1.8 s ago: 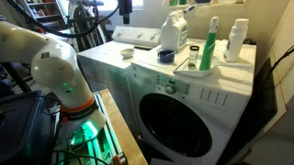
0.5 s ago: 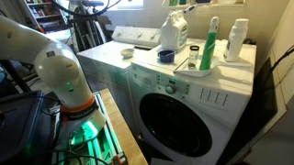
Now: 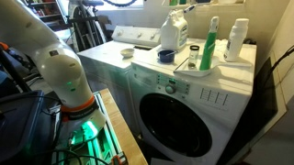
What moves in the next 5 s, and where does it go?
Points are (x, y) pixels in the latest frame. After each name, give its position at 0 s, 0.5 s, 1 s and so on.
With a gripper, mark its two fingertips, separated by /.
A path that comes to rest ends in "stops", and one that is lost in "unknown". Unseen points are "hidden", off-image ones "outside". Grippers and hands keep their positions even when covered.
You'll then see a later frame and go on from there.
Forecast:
gripper: (146, 1)/(135, 0) outside outside outside outside outside (191, 0)/(182, 2) (191, 5)/(182, 6) (191, 10)/(185, 11) (190, 12)/(187, 11) (191, 8)/(188, 8)

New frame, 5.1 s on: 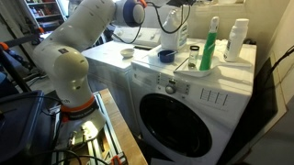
blue and white scrub brush: (199, 1) hidden hidden hidden (212, 1) (211, 3) (213, 5) (209, 8) (207, 16) (209, 23) (211, 28)
gripper: (192, 4)/(190, 4) outside outside outside outside outside outside outside outside/(189, 4) (194, 8)/(190, 13) (197, 12)/(193, 17)

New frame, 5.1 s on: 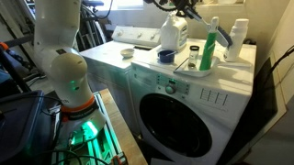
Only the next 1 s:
blue and white scrub brush: (212, 28) (212, 32) (208, 43)
gripper: (197, 13)/(193, 18) (197, 17)/(193, 22) (196, 18)/(191, 25)

